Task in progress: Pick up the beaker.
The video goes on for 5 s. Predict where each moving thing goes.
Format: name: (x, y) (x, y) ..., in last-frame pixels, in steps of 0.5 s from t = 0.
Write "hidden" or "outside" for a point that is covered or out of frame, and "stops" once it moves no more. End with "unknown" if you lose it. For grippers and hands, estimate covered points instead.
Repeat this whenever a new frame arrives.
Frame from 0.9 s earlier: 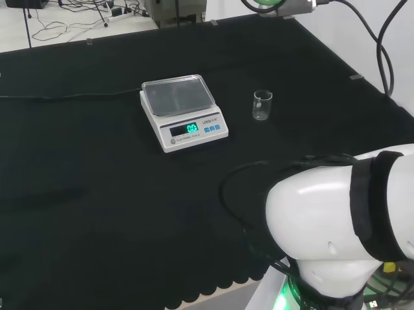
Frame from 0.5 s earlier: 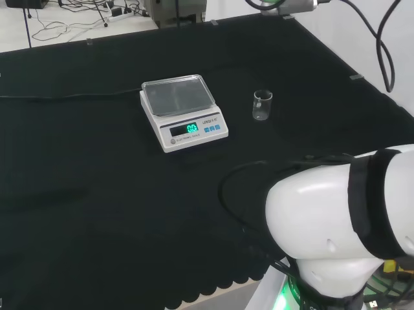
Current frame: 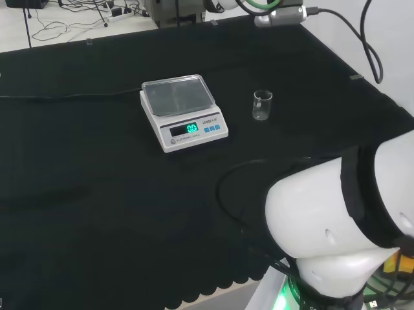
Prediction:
robot's hand: outside (225, 9) (233, 20) (247, 34) (251, 45) (257, 64) (257, 73) (254, 77) (250, 87) (252, 91) (257, 98)

